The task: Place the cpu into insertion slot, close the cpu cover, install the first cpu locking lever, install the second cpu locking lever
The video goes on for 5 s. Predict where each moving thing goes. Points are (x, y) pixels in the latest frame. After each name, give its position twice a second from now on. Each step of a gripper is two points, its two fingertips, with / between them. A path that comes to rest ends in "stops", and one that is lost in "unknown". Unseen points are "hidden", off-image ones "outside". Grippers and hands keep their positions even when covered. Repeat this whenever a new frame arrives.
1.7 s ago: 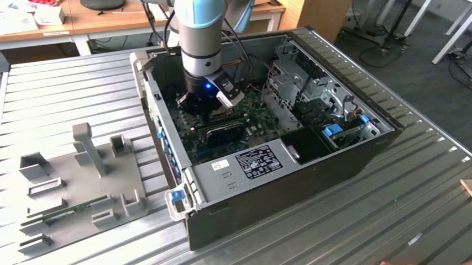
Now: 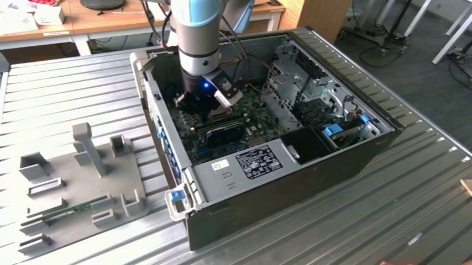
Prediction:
gripper: (205, 119)/(205, 119) (205, 120)/(205, 120) (205, 120)/(205, 120) (205, 120)/(205, 121) (206, 121)/(206, 121) (206, 121)/(206, 121) (206, 120)/(206, 120) (206, 118)/(206, 118) (206, 117)/(206, 117) (208, 116)/(207, 116) (214, 114)/(214, 114)

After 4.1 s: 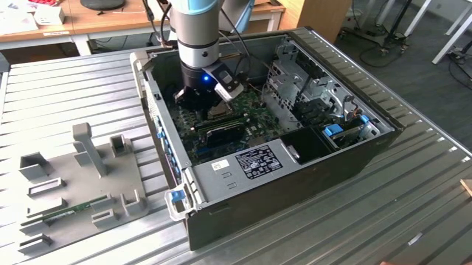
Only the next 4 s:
gripper: (206, 117)/(206, 117) (209, 116)/(209, 116) (215, 114)/(215, 114) (220, 113)/(220, 113) (220, 111)/(219, 111) (218, 108)/(218, 108) stops

